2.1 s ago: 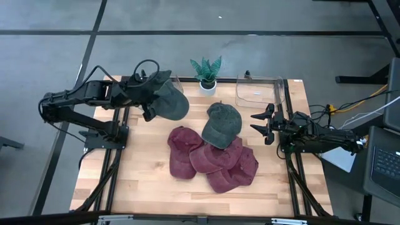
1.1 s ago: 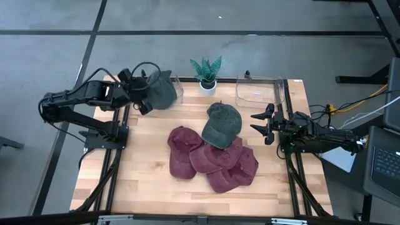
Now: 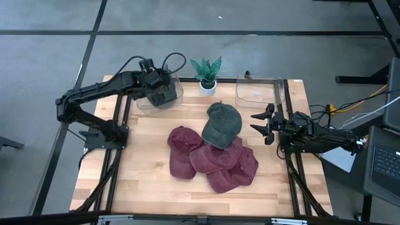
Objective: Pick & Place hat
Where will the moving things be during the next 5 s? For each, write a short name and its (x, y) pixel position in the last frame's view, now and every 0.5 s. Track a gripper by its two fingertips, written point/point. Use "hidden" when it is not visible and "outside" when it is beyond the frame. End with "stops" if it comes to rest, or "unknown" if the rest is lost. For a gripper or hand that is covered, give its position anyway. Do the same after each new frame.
robot's left gripper: (159, 76)/(159, 76) (158, 78)/(158, 79) (157, 78)/(157, 78) (156, 77)/(157, 78) (157, 79)/(158, 81) (153, 69)/(157, 76) (156, 62)/(161, 69) (164, 70)/(167, 76) (161, 77)/(161, 77) (150, 92)/(150, 92) (146, 88)/(147, 88)

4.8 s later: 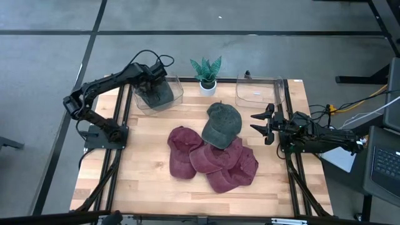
robot's left gripper: (149, 91)/(149, 91) (148, 86)/(148, 86) (163, 105)/(163, 105) (172, 130)/(172, 130) (167, 136)/(167, 136) (162, 133)/(162, 133) (157, 132)/(157, 132) stops
robot's right gripper: (250, 125)/(251, 117) (250, 125)/(251, 117) (250, 125)/(251, 117) (250, 125)/(251, 117) (250, 125)/(251, 117) (250, 125)/(251, 117) (250, 125)/(251, 117) (250, 125)/(251, 117) (250, 125)/(251, 117) (250, 125)/(251, 117) (256, 118)/(255, 113)

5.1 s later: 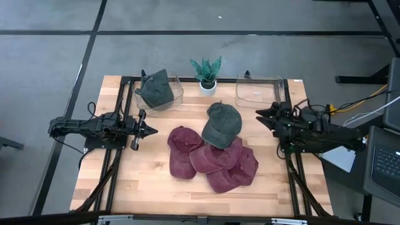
maroon cap: (185, 152) (185, 152) (185, 152) (185, 152) (185, 152) (185, 154) (186, 154) (184, 154) (182, 152) (181, 148) (195, 142)
robot's right gripper: (255, 117)/(255, 112) (237, 117)/(240, 109) (215, 139)/(214, 129) (193, 143)/(192, 133) (187, 141)/(187, 132) (191, 146)/(191, 137) (191, 142)/(191, 142) (188, 140)/(188, 139) (188, 141)/(188, 141) (186, 138)/(186, 138) (204, 141)/(204, 140)

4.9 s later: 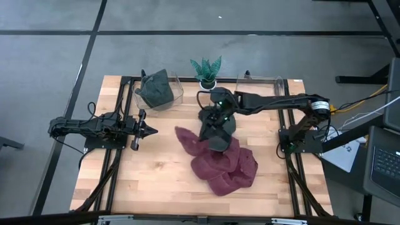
maroon cap: (193, 141) (204, 142) (209, 139) (213, 136) (215, 134) (215, 133) (215, 133) (215, 133) (215, 133) (215, 126) (216, 117)
robot's right gripper: (200, 141)/(200, 140) (206, 137)/(206, 136) (205, 137)/(205, 136) (211, 126)/(211, 126) (222, 117)/(222, 117) (220, 110)/(221, 105) (214, 116)/(216, 104) (216, 120)/(218, 110) (215, 117)/(215, 116) (209, 118)/(209, 117) (213, 113)/(213, 112)

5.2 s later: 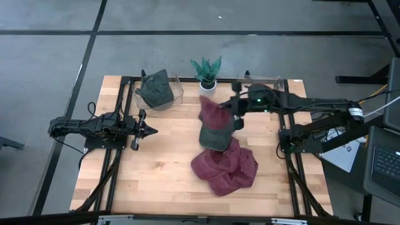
maroon cap: (216, 114) (229, 102) (238, 90) (247, 86) (257, 87) (259, 87) (259, 86) (264, 85) (271, 81) (268, 86) (262, 88)
robot's right gripper: (219, 106)/(219, 105) (233, 92)/(234, 91) (243, 79)/(243, 78) (251, 68)/(252, 66) (258, 74)/(258, 73) (259, 75)/(259, 73) (259, 82)/(258, 81) (265, 74)/(265, 73) (268, 67)/(268, 66) (259, 79)/(259, 78) (256, 83)/(256, 82)

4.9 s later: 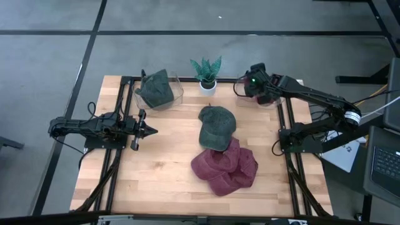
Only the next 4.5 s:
maroon cap: (262, 88) (262, 88) (260, 87) (252, 86) (255, 87) (256, 86) (259, 84) stops
robot's right gripper: (256, 81)/(255, 80) (257, 85)/(257, 83) (254, 80)/(254, 79) (254, 76)/(254, 75) (259, 81)/(260, 79) (266, 78)/(268, 74) (264, 77)/(271, 68) (245, 88)/(251, 78) (231, 118)/(235, 109) (229, 146)/(231, 136)

